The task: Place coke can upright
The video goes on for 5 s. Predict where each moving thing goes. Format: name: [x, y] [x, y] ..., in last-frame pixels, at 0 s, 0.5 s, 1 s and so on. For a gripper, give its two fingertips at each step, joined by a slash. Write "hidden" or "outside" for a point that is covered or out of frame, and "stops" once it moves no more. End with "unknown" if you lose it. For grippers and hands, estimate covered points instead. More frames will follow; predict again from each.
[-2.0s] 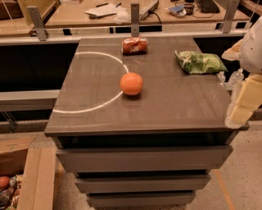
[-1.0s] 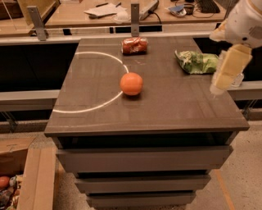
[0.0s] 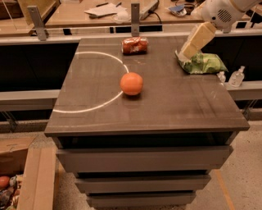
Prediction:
red coke can: [134, 46] [134, 46] [134, 46] [134, 46] [134, 46] [134, 46] [134, 46] [134, 46] [134, 46] [133, 46] [127, 46]
robot gripper: [182, 58]/[192, 14] [162, 52]/[183, 15] [152, 48]/[177, 20] [147, 49]/[170, 23] [144, 49]/[166, 25] [141, 49]/[163, 26] [134, 50]/[154, 28] [132, 52]/[150, 30] [131, 55]/[146, 33] [130, 57]/[143, 36] [132, 58]/[141, 39]

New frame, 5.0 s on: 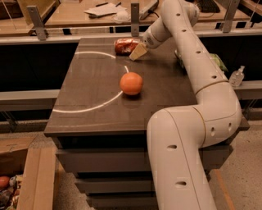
red coke can: [127, 46] [124, 48] [122, 48] [126, 47] [122, 48] [124, 48] stops
robot gripper: [132, 58]/[141, 39] [138, 53]/[144, 41] [140, 48]/[146, 37] [137, 44]/[141, 16] [129, 41]/[139, 13] [124, 43]/[136, 17] [119, 46]/[133, 21] [125, 48]/[136, 27] [132, 58]/[140, 37] [131, 60]/[141, 42] [128, 63]/[140, 44]

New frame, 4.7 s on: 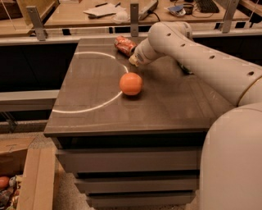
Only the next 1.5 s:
robot gripper: [131, 61]/[141, 44] [127, 64]/[140, 44] [124, 66]/[139, 44] [123, 67]/[139, 44]

